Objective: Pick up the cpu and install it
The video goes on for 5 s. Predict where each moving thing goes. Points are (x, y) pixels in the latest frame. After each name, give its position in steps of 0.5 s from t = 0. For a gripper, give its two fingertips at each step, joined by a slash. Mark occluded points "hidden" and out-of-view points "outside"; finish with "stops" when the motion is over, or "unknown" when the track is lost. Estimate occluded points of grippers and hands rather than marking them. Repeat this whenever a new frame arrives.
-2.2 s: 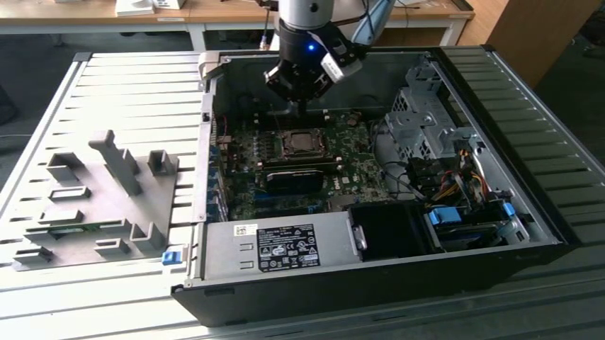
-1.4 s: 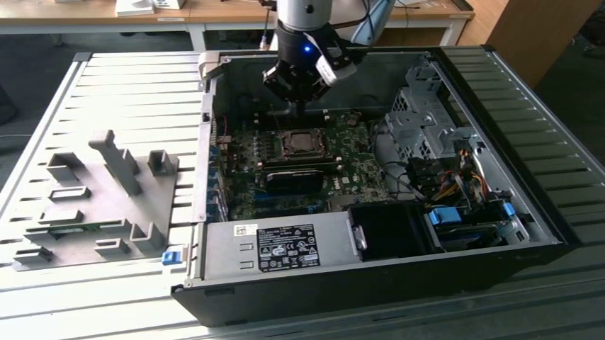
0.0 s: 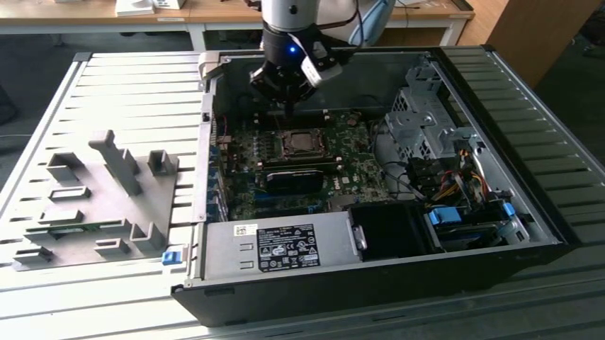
gripper: (288, 123)/(288, 123) (283, 124)/(283, 124) (277, 124)/(277, 124) (270, 125)/(270, 125) (268, 124)/(267, 124) stops

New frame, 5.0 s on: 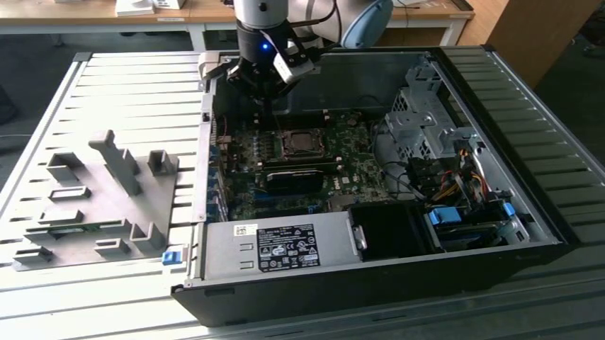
thin metal CPU socket lever: (277, 122) (277, 122) (277, 122) (278, 122) (278, 122) (279, 121) (280, 121) (281, 121) (283, 120) (292, 122) (297, 124)
gripper: (268, 120)/(268, 120) (269, 120)/(268, 120) (269, 120)/(269, 120) (270, 120)/(270, 120) (271, 120)/(271, 120) (273, 120)/(272, 120) (274, 120)/(274, 120) (276, 120)/(276, 120) (280, 119)/(280, 119) (284, 119)/(284, 119) (286, 119)/(286, 119)

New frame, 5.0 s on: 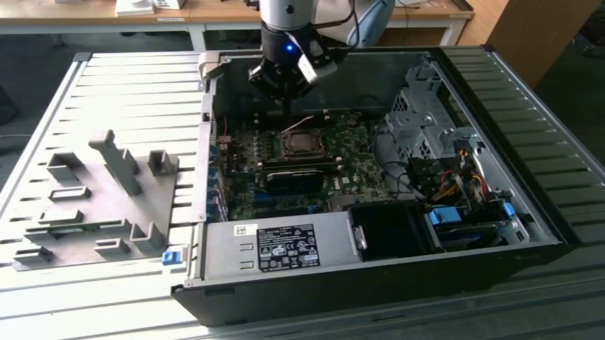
gripper: (286, 119)/(286, 119) (287, 118)/(287, 118) (287, 118)/(287, 118) (288, 120)/(287, 120) (291, 121)/(291, 121) (294, 122)/(294, 122) (295, 124)/(295, 124) (296, 124)/(296, 124) stops

